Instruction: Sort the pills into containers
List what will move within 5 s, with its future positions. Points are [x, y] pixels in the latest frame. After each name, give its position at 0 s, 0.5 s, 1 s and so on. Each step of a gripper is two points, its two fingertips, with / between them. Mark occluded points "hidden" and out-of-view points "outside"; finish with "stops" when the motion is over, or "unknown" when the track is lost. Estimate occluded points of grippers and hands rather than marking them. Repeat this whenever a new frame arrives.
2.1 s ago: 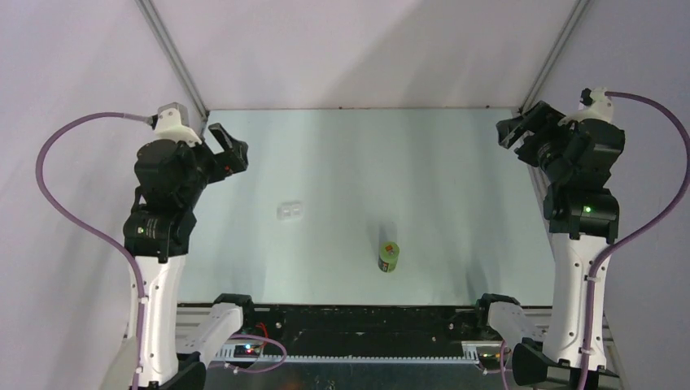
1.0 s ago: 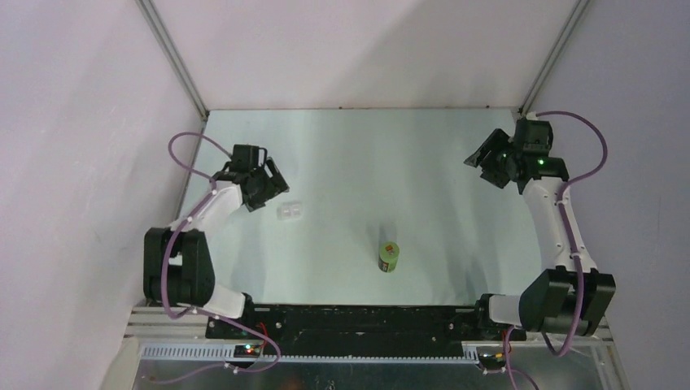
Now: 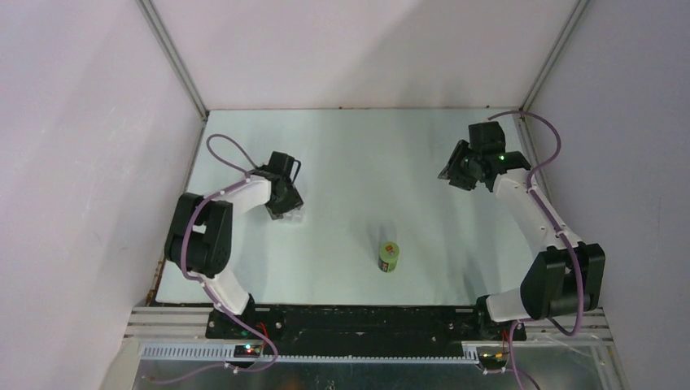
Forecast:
clear plastic pill box: [291, 214] [296, 218] [299, 221] [299, 221] hidden hidden hidden [337, 187] stops
robot's left gripper: [283, 216]/[297, 208] [282, 219]/[301, 209] [247, 208]/[264, 193] [238, 216]/[254, 199] [239, 219]/[255, 201] [270, 214]/[284, 198] [313, 189]/[325, 174] [329, 186]/[337, 176] [329, 184]/[333, 179] stops
robot's right gripper: [441, 176]/[451, 182] [380, 193]/[393, 194] [306, 228]/[326, 213] [304, 231]/[318, 214] [303, 231]/[309, 222] [324, 216]/[332, 210] [333, 201]/[343, 195] [333, 196]/[343, 193] [333, 196]/[343, 193] [337, 196]/[346, 194] [341, 189]/[354, 192]

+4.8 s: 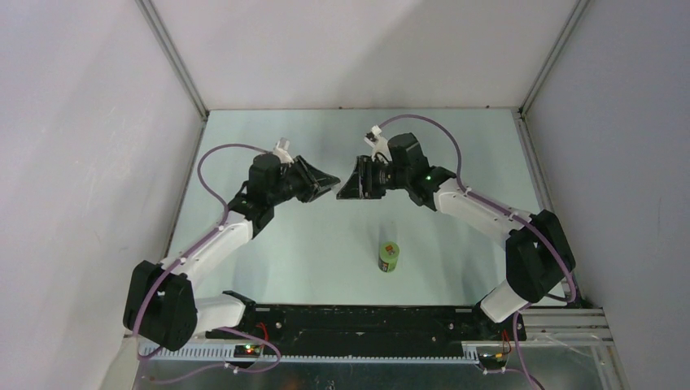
clear plastic pill box: [339, 189] [337, 190] [336, 189] [336, 188] [338, 187] [346, 190] [378, 203] [383, 209] [382, 211] hidden hidden
robot's left gripper: [335, 183]/[338, 180] [333, 184]/[336, 181] [332, 182]/[335, 179] [332, 181]/[335, 178] [332, 182]/[335, 179] [324, 186]/[339, 176] [314, 189]/[333, 179] [311, 192]/[331, 183] [303, 192]/[326, 186] [291, 187]/[316, 182] [285, 194]/[311, 189]
robot's right gripper: [339, 195]/[347, 195] [346, 186]/[361, 191] [359, 184]/[367, 186] [352, 182]/[365, 185] [348, 183]/[353, 183] [354, 185]/[354, 185] [390, 202]/[390, 202] [394, 212]/[396, 212] [396, 200]/[420, 204] [385, 237]/[412, 231] [379, 249]/[402, 243]

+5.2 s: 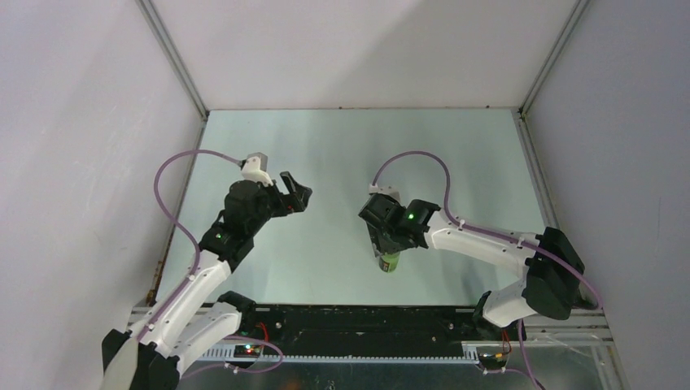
green pill bottle with dark label: [388, 257] [386, 243] [383, 229] [373, 219] [361, 210] [362, 210] [359, 209] [355, 195] [355, 188] [359, 197] [354, 191]
green bottle cap: [389, 251] [391, 237] [393, 223] [385, 212] [374, 203] [375, 203] [371, 200] [365, 185] [364, 177] [368, 189] [363, 183]
robot's left gripper: [283, 193]/[309, 189] [285, 192]/[310, 189] [304, 185]/[326, 193] [348, 192]/[359, 218] [348, 205]/[357, 229] [353, 210]/[358, 226] [354, 215]/[358, 231] [350, 192]/[359, 206] [350, 190]/[360, 203] [356, 207]/[360, 223] [345, 191]/[354, 206]
robot's right gripper: [380, 249]/[398, 244] [381, 257]/[399, 252] [382, 237]/[398, 235] [372, 202]/[383, 202] [365, 208]/[374, 206] [364, 206]/[373, 203] [359, 211]/[374, 199] [351, 177]/[370, 182] [356, 171]/[368, 174] [362, 197]/[374, 183] [356, 168]/[379, 174]

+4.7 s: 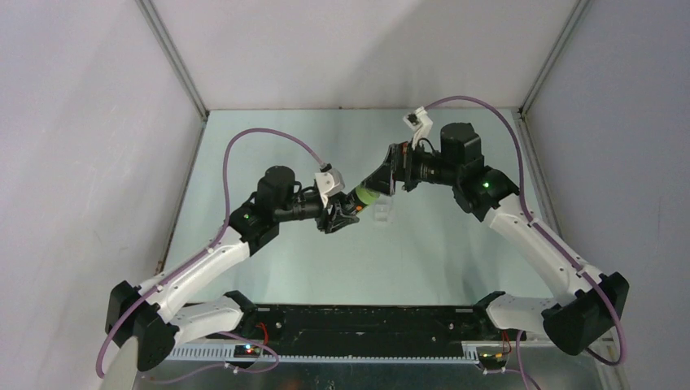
green pill bottle with dark label: [359, 199] [350, 187] [350, 183] [355, 186] [359, 188] [359, 189] [360, 185] [361, 187] [362, 194] [357, 191] [351, 182]
green bottle cap: [369, 193] [359, 177] [359, 174] [364, 176] [368, 179] [369, 180] [370, 177] [371, 179] [373, 187] [367, 183] [360, 173]
robot's left gripper: [353, 202]/[359, 218] [344, 188]/[353, 202] [343, 186]/[353, 200] [349, 189]/[358, 203] [355, 193]/[361, 209] [351, 187]/[358, 203] [353, 188]/[361, 203] [355, 188]/[362, 203] [356, 196]/[361, 212] [353, 194]/[359, 209] [345, 183]/[354, 198]
robot's right gripper: [362, 183]/[380, 175] [355, 164]/[380, 173] [351, 166]/[367, 174] [361, 174]/[370, 175] [368, 166]/[388, 162] [357, 173]/[375, 177] [370, 185]/[391, 188] [362, 173]/[379, 179] [362, 185]/[371, 182] [350, 171]/[370, 170] [357, 167]/[368, 174]

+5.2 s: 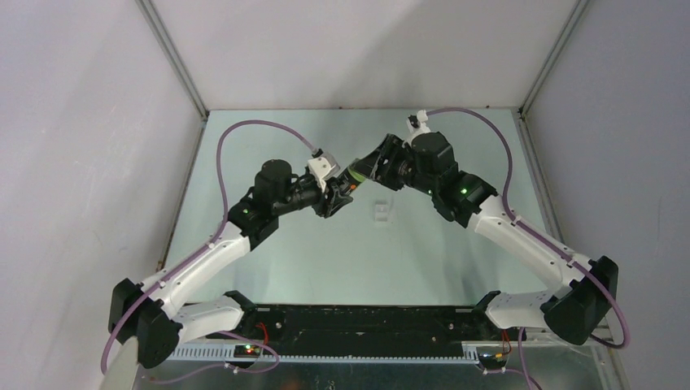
green pill bottle with dark label: [349, 181] [357, 194] [351, 186] [353, 183] [356, 184] [362, 195] [364, 202] [360, 195] [361, 195] [365, 208] [365, 205]
green bottle cap: [359, 171] [365, 185] [359, 177] [361, 174] [365, 175] [371, 188] [374, 195] [370, 187] [373, 186] [387, 187] [401, 177]
robot's left gripper: [343, 184]/[353, 198] [352, 198]/[358, 213] [346, 189]/[354, 203] [346, 187]/[354, 202] [354, 188]/[361, 203] [361, 200]/[363, 218] [363, 204]/[363, 222] [356, 195]/[361, 211] [356, 193]/[361, 209] [363, 209]/[363, 226] [360, 205]/[362, 222]
robot's right gripper: [352, 167]/[365, 173] [356, 182]/[371, 175] [354, 165]/[375, 174] [355, 169]/[368, 175] [362, 173]/[372, 170] [372, 192]/[376, 181] [369, 193]/[381, 173] [353, 176]/[375, 172] [362, 180]/[373, 179] [382, 195]/[388, 182] [393, 169]/[405, 163]

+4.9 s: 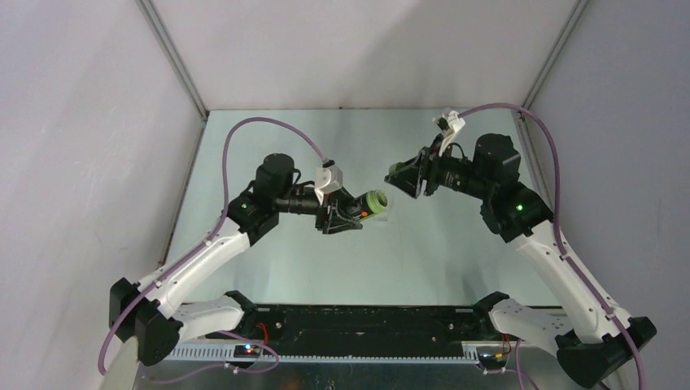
green pill bottle with dark label: [367, 206] [357, 203] [352, 215] [352, 218] [354, 216] [361, 214] hidden hidden hidden hidden hidden
green bottle cap: [397, 172] [423, 203] [428, 220] stops
robot's left gripper: [362, 207]/[363, 225] [347, 202]/[353, 217] [341, 216]/[348, 230] [342, 218]/[348, 232] [341, 217]/[347, 231] [350, 211]/[355, 225] [353, 211]/[357, 226] stops
robot's right gripper: [387, 175]/[398, 166] [422, 198]/[437, 203] [423, 216]/[438, 221] [420, 218]/[441, 225] [425, 207]/[444, 215] stops

